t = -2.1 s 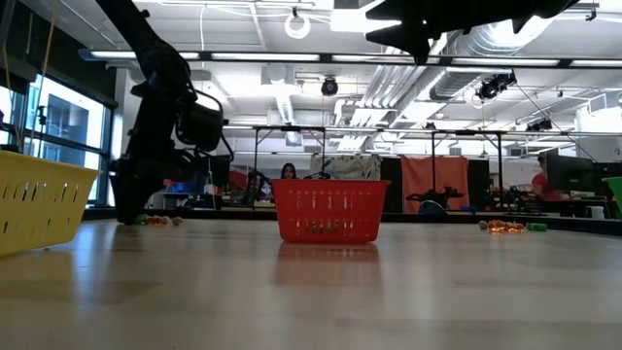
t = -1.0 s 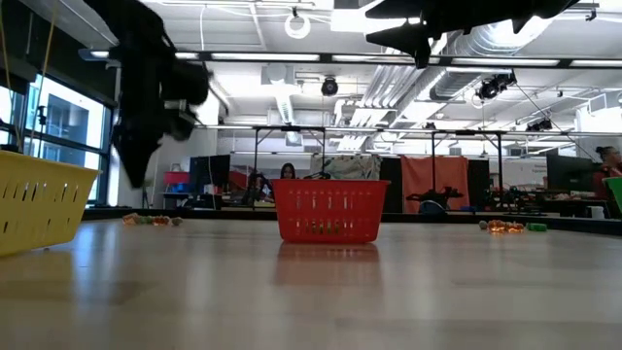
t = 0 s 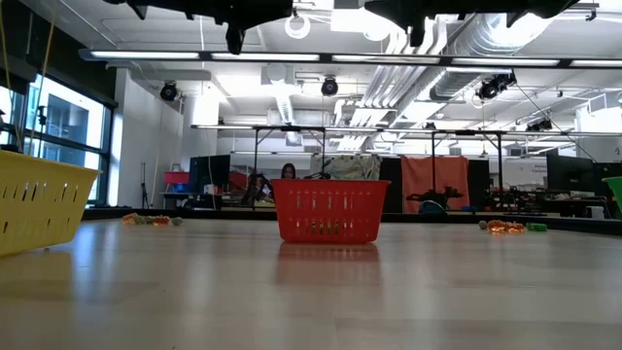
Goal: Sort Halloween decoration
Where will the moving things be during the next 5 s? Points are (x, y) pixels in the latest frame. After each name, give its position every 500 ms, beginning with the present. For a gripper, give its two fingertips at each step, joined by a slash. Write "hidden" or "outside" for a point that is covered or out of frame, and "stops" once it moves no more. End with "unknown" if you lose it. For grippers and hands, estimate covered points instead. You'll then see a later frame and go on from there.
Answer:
green cylindrical decoration: (294, 7) (312, 40) (332, 112) (333, 171) hidden hidden hidden hidden hidden hidden hidden
robot's left gripper: (290, 10)/(290, 10) (301, 34)/(301, 34) (330, 124)/(330, 124) (326, 198)/(326, 198) (334, 206)/(335, 205) (310, 162)/(312, 154) (291, 6)/outside outside outside stops
robot's right gripper: outside/(365, 6) outside/(365, 6) outside/(365, 6) outside outside outside outside outside outside outside/(366, 0) (401, 115)/(417, 118)

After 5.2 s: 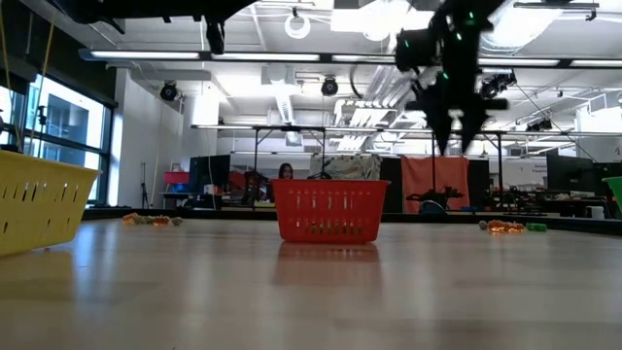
green cylindrical decoration: (536, 227) (536, 227) (538, 227) (537, 227) (515, 185) (464, 78) (433, 15) hidden hidden hidden (322, 103)
robot's right gripper: (447, 156)/(466, 154) (507, 196)/(533, 191) (530, 226)/(561, 225) (537, 236)/(557, 236) (543, 225)/(544, 225) (456, 122)/(456, 122) outside outside outside outside (324, 80)/(324, 81)

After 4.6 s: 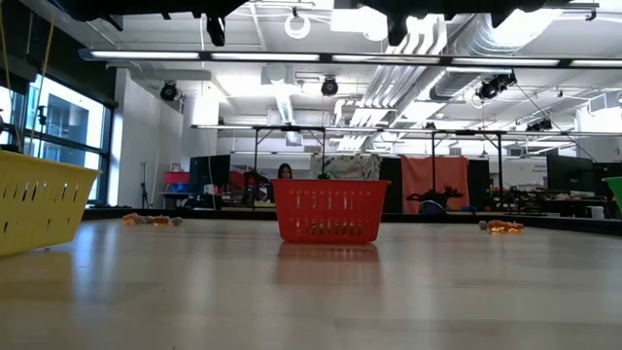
robot's left gripper: outside outside outside outside outside outside outside outside (267, 2)/(267, 2) stops
robot's right gripper: outside (323, 107)/(323, 107) (329, 199)/(328, 200) (328, 198)/(325, 203) (342, 92)/(338, 104) (384, 31)/(384, 47) (479, 133)/(501, 134) (489, 207)/(518, 209) (481, 221)/(510, 222) (479, 231)/(508, 232) (488, 231)/(500, 231)

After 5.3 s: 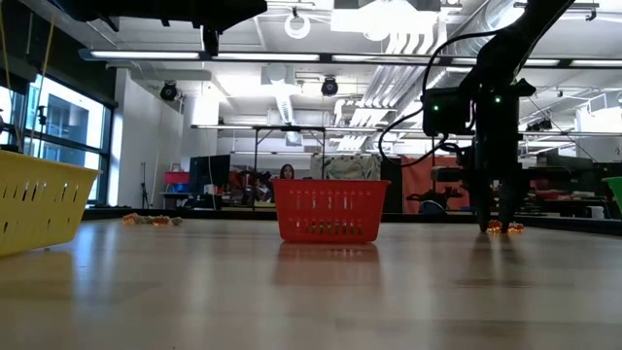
translucent orange mini pumpkin: (495, 227) (485, 212) (402, 122) (374, 20) hidden hidden hidden hidden hidden hidden hidden
robot's left gripper: (267, 6)/(267, 6) (267, 6)/(267, 6) (267, 7)/(267, 7) (267, 7)/(267, 7) (267, 7)/(267, 7) (267, 7)/(267, 7) (267, 7)/(267, 7) (267, 7)/(267, 7) (267, 7)/(267, 7) (267, 14)/(267, 14) (267, 20)/(267, 20)
robot's right gripper: (488, 231)/(500, 231) (477, 214)/(489, 215) (392, 116)/(398, 124) (368, 17)/(368, 28) outside (617, 1)/(620, 25) outside outside outside/(520, 29) outside/(379, 19) outside/(358, 24)

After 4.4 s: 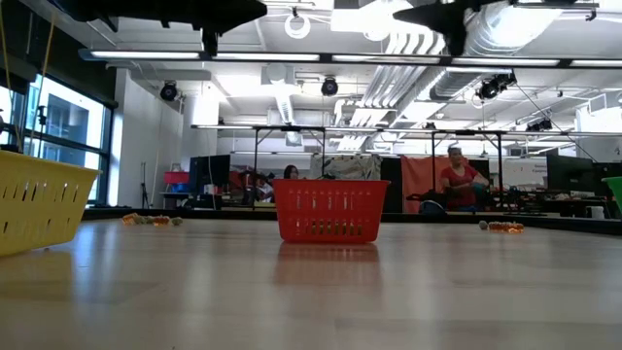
robot's left gripper: (267, 10)/(267, 10) (267, 21)/(267, 21) (266, 30)/(266, 26) (202, 122)/(211, 114) (175, 191)/(165, 189) (163, 212)/(139, 213) (186, 211)/(164, 215) (185, 212)/(166, 214) (173, 227)/(153, 228) (167, 228)/(155, 228) (168, 221)/(162, 221)
robot's right gripper: outside/(390, 16) outside/(358, 27) (346, 1)/(349, 24) (346, 15)/(350, 37) (348, 26)/(353, 48) (351, 44)/(359, 63) (352, 46)/(360, 64) (352, 46)/(361, 65) (352, 47)/(361, 66) (353, 51)/(363, 70) (354, 52)/(364, 71)

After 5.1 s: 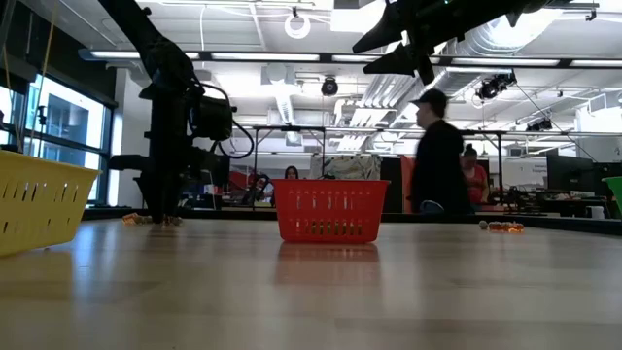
translucent orange mini pumpkin: (165, 221) (208, 160) (250, 99) hidden hidden hidden hidden hidden hidden hidden hidden
robot's left gripper: (169, 218)/(163, 219) (190, 188)/(185, 189) (249, 108)/(249, 106) (303, 28)/(302, 24) outside (333, 0)/outside (333, 3)/outside (332, 2)/outside (332, 4)/outside (296, 13)/(297, 6) (267, 18)/(271, 8)
robot's right gripper: (353, 52)/(364, 71) (353, 52)/(363, 70) (352, 46)/(361, 65) (345, 4)/(350, 36) outside/(334, 16) outside/(321, 14) outside/(321, 14) outside/(322, 6) outside/(322, 6) outside/(329, 2) outside

